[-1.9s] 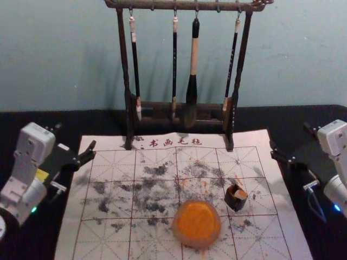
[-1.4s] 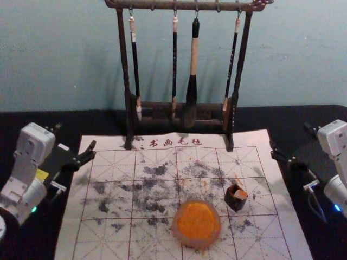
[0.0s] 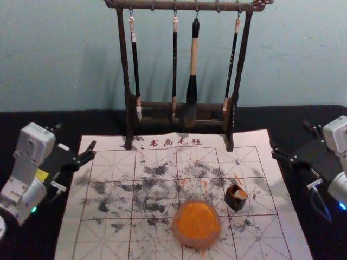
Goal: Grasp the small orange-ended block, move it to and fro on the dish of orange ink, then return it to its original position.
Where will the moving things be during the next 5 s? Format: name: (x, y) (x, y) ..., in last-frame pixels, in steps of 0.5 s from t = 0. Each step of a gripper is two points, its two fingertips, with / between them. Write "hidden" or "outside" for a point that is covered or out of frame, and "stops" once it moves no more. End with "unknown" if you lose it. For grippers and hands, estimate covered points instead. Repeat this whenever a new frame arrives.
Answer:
robot's right gripper: (273, 141)/(304, 123) (270, 159)/(298, 135) (251, 193)/(274, 163) (242, 209)/(261, 178) (235, 208)/(254, 178) (232, 207)/(251, 177) (233, 206)/(251, 176) (233, 205)/(250, 177) (237, 198)/(245, 184) (242, 193)/(244, 190) (242, 193)/(244, 190)

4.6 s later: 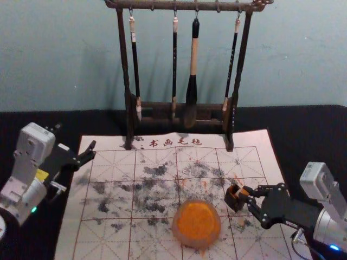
small orange ink block: (240, 197) (241, 191) (243, 185) (244, 179) (237, 175) (224, 187) (211, 198) (202, 209) (196, 219) (196, 214) (203, 208)
robot's right gripper: (242, 193)/(244, 190) (242, 193)/(244, 190) (245, 185)/(247, 182) (248, 175)/(250, 172) (241, 170)/(243, 167) (223, 174)/(225, 171) (210, 188)/(212, 185) (201, 209)/(202, 205) (196, 216)/(197, 212) (194, 210)/(195, 206) (201, 203)/(202, 199)

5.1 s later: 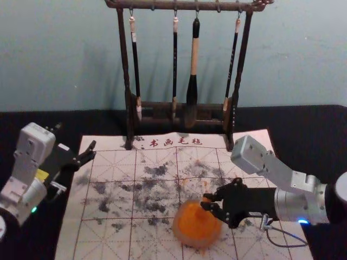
small orange ink block: (204, 207) (211, 213) (210, 218) (204, 223) (204, 220) (208, 214) (211, 210) (208, 216) (205, 223) (205, 222) (207, 216)
robot's right gripper: (203, 202)/(205, 198) (212, 205)/(213, 202) (210, 210)/(211, 206) (203, 219)/(204, 215) (199, 216)/(200, 212) (203, 207)/(204, 203) (211, 203)/(212, 199) (213, 211)/(214, 207) (205, 221)/(206, 217) (200, 218)/(201, 214) (201, 209)/(202, 205)

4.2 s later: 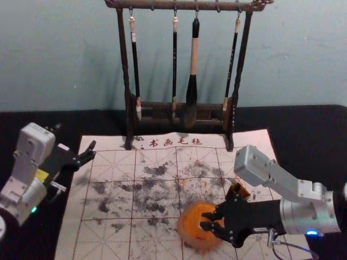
small orange ink block: (204, 225) (206, 219) (208, 213) (210, 207) (215, 211) (212, 218) (208, 220) (208, 215) (213, 212) (218, 210) (217, 214)
robot's right gripper: (202, 222)/(203, 218) (200, 215)/(201, 211) (201, 207)/(203, 203) (209, 202)/(210, 198) (215, 205)/(216, 201) (211, 215)/(211, 211) (206, 218)/(207, 214) (205, 212)/(206, 208) (210, 206)/(211, 203) (217, 204)/(218, 200) (216, 210)/(217, 207)

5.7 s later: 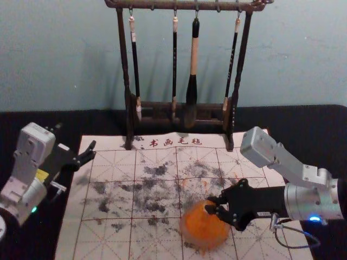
small orange ink block: (210, 210) (226, 186) (240, 181) (245, 181) (242, 186) (239, 188) (236, 191) (234, 192) stops
robot's right gripper: (207, 206)/(208, 202) (224, 181)/(226, 177) (244, 171)/(246, 168) (247, 173)/(249, 170) (243, 178)/(245, 175) (236, 183)/(238, 180) (232, 188)/(234, 184) stops

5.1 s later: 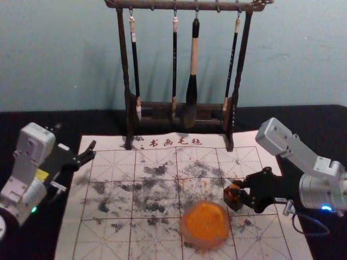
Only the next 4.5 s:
robot's right gripper: (232, 189)/(234, 184) (227, 195)/(236, 178) (225, 202)/(239, 172) (222, 185)/(239, 156) (260, 142)/(291, 122) (268, 164)/(299, 147) stops

